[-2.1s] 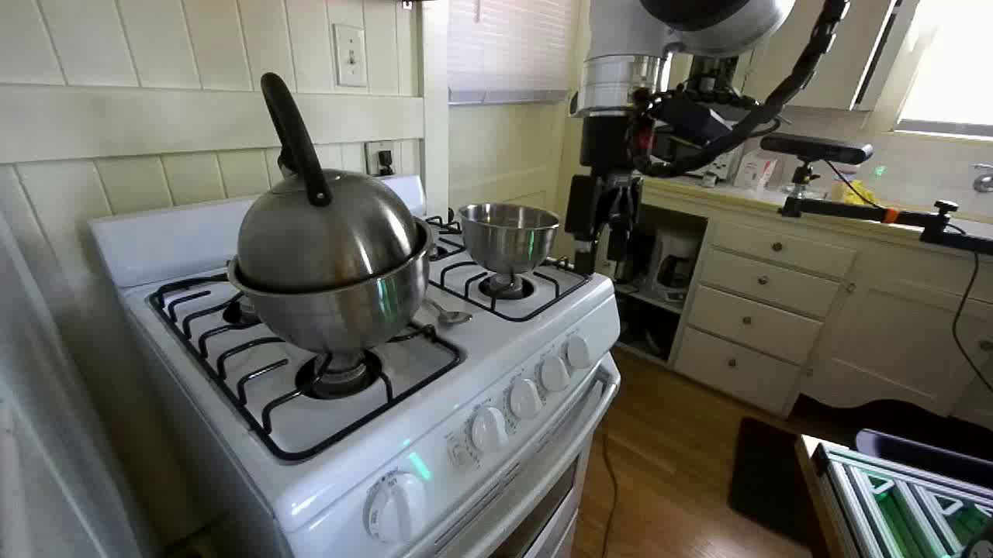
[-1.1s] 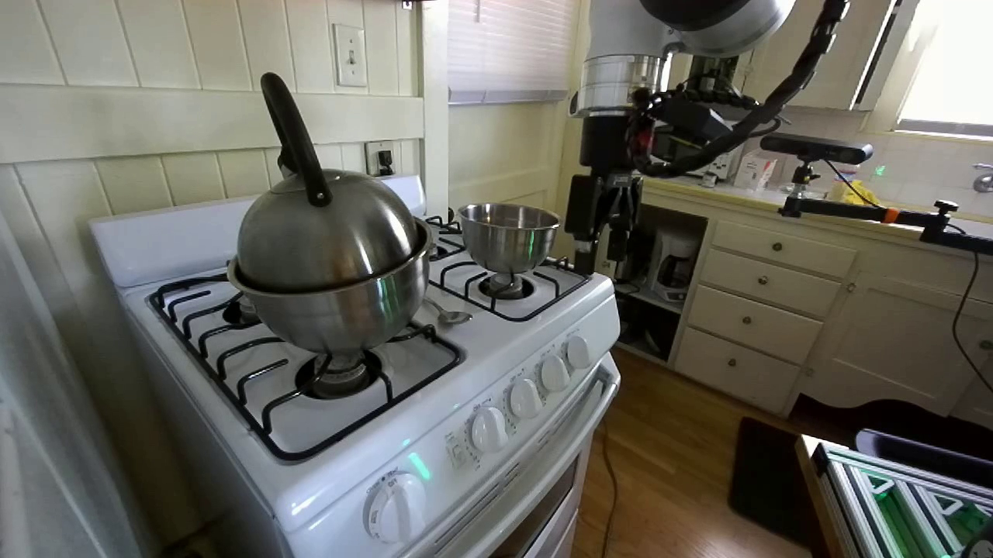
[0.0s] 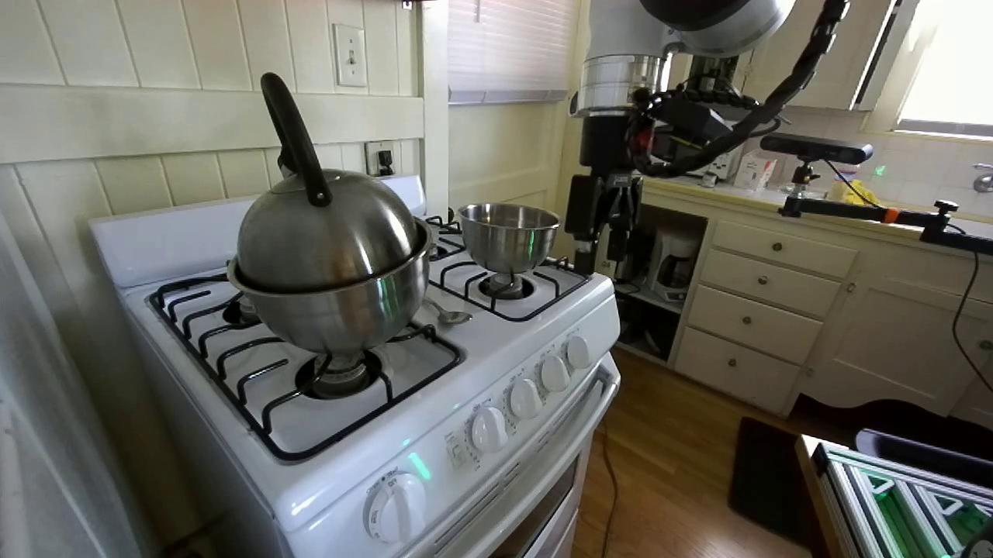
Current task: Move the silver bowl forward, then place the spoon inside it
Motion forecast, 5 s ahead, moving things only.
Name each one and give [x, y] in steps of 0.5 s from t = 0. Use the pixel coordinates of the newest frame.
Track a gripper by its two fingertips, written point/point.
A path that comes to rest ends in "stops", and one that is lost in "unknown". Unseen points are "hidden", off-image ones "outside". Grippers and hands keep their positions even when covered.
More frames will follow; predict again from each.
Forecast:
gripper: [614, 262]/[586, 275] [614, 262]/[586, 275] [614, 262]/[586, 275] [614, 262]/[586, 275] [614, 262]/[586, 275] [600, 246]/[568, 255] [594, 201]/[562, 211] [591, 180]/[573, 197] [567, 147]/[550, 165] [523, 164]/[516, 184] [520, 183]/[519, 208]

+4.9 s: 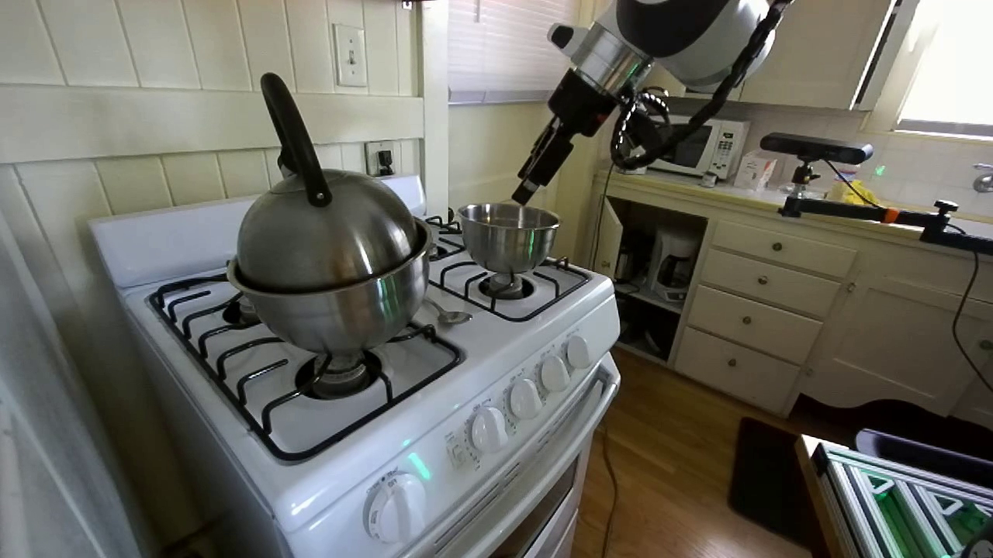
small silver bowl: [507, 237] [507, 237] [507, 237] [507, 237] [507, 237] [507, 237] [513, 226] [526, 170] [529, 123] [527, 105] [496, 123]
gripper: [521, 181]/[518, 203] [516, 184]/[519, 214] [514, 203]/[517, 232] [498, 221]/[499, 249] [495, 230]/[496, 250] [493, 234]/[494, 248] [502, 235]/[502, 238] [516, 180]/[515, 183] [513, 121]/[511, 123] [515, 103]/[513, 105] [470, 109]/[469, 110]

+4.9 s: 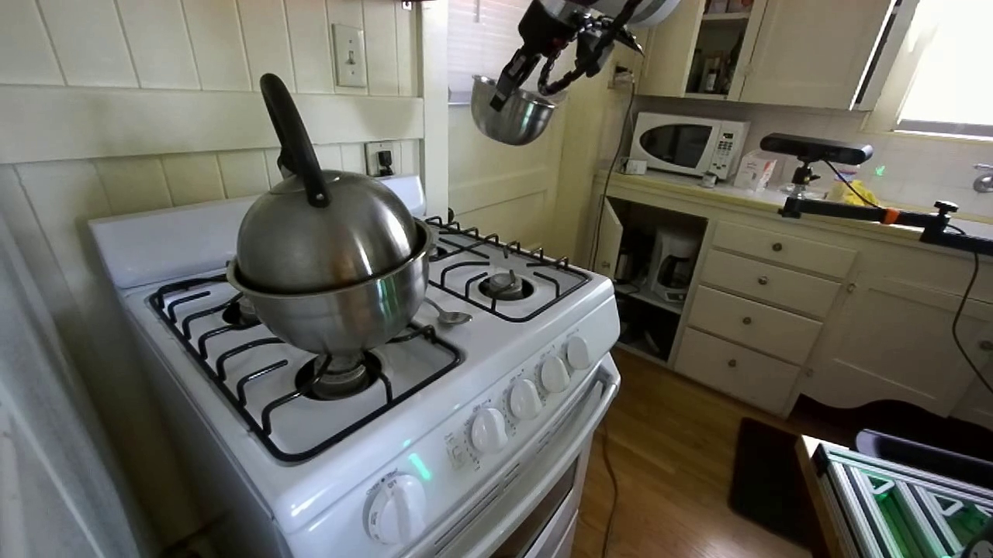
small silver bowl: [514, 110] [447, 160] [432, 168] [422, 173] [413, 181] [413, 196] [422, 205] stops
gripper: [495, 106]/[493, 108] [430, 157]/[429, 159] [437, 195]/[436, 197] [414, 183]/[413, 186] [405, 190]/[405, 193] [404, 205]/[404, 207] [410, 214]/[410, 216] [413, 213]/[412, 216] [410, 203]/[406, 216] [417, 168]/[409, 198] [426, 133]/[416, 163]

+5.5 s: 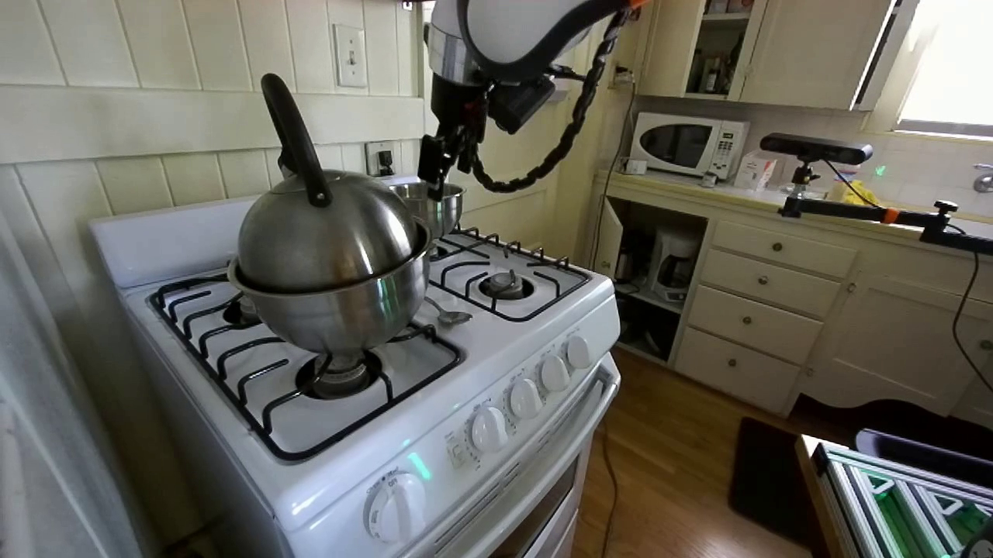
gripper: [463, 173]/[437, 200] [490, 197]/[460, 220] [464, 235]/[429, 243] [443, 256]/[412, 264] [454, 278]/[427, 286] [448, 289]/[429, 295] [443, 286]/[427, 292] [446, 294]/[433, 301] stops

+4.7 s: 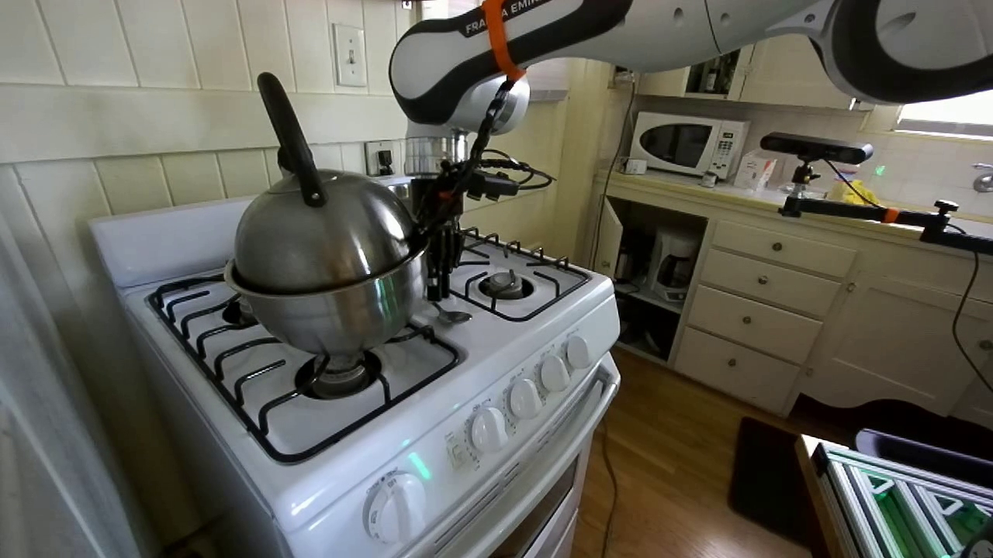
metal spoon: [433, 304] [433, 304] [433, 304] [433, 304] [435, 303] [437, 275] [439, 237] [434, 199] [452, 181] [472, 146] [473, 131]
gripper: [444, 299]/[436, 303] [446, 297]/[439, 301] [444, 294]/[431, 299] [447, 300]/[429, 305] [440, 308]/[435, 309] [446, 298]/[442, 298] [449, 247]/[446, 247] [439, 207]/[435, 207] [457, 187]/[453, 188] [478, 149]/[475, 149] [475, 138]/[472, 139]

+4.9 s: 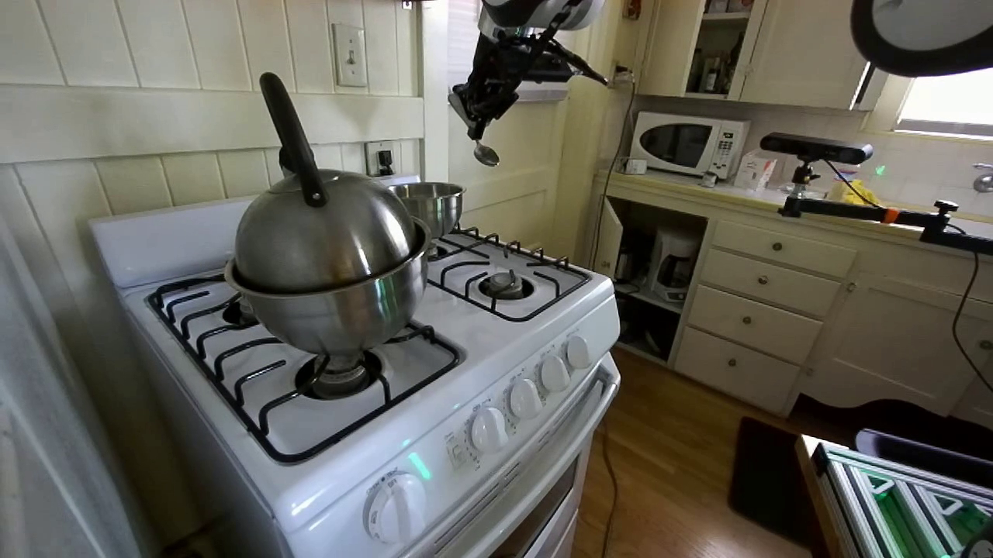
metal spoon: [473, 132] [472, 129] [466, 125] [446, 123] [425, 120] [405, 115] [406, 144] [418, 169] [420, 185] [422, 202] [422, 203]
gripper: [476, 138]/[473, 138] [475, 135]/[472, 136] [473, 130]/[469, 131] [452, 120]/[448, 120] [434, 127]/[430, 127] [405, 115]/[402, 115] [407, 151]/[404, 150] [422, 171]/[418, 171] [428, 187]/[424, 188] [429, 196]/[425, 197] [433, 199]/[424, 201]

